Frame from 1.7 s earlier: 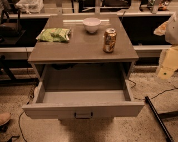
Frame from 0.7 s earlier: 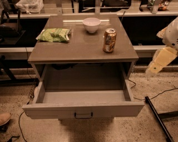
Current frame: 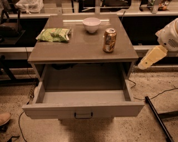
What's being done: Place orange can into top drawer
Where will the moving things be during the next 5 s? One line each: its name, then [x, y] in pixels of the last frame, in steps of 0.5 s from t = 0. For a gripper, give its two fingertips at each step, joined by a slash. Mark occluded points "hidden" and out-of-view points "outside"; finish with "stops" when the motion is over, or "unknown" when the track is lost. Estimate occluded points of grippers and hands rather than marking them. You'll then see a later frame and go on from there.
orange can: [110, 40] [110, 40] [110, 40] [110, 40] [110, 40] [110, 40] [110, 40] [112, 38] [114, 34] [125, 30] [126, 32]
robot gripper with yellow fingers: [140, 67]/[156, 34] [136, 63]/[154, 32] [127, 54]/[147, 29] [116, 46]/[137, 26] [107, 42]/[127, 25] [105, 40]/[123, 26] [103, 38]/[120, 26] [106, 34]/[111, 28] [109, 29]/[113, 23] [120, 27]/[126, 18] [121, 30]/[127, 20]

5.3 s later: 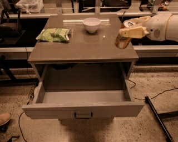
orange can: [125, 34] [111, 56] [104, 66] [100, 71] [93, 77] [84, 80] [78, 83] [76, 84] [74, 85] [73, 84] [72, 84]
robot gripper with yellow fingers: [120, 33]/[125, 22] [106, 56]/[109, 43] [99, 67]/[101, 54] [94, 72]/[96, 60] [87, 78]/[88, 67] [78, 81]/[81, 70] [71, 83]/[75, 73] [69, 85]/[73, 74] [67, 86]/[72, 75] [66, 85]/[71, 74] [66, 85]/[70, 74]

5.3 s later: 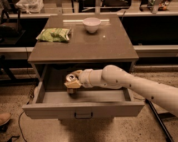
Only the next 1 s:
robot gripper with yellow fingers: [65, 84]/[70, 74] [68, 88]/[77, 70] [70, 91]/[85, 65]

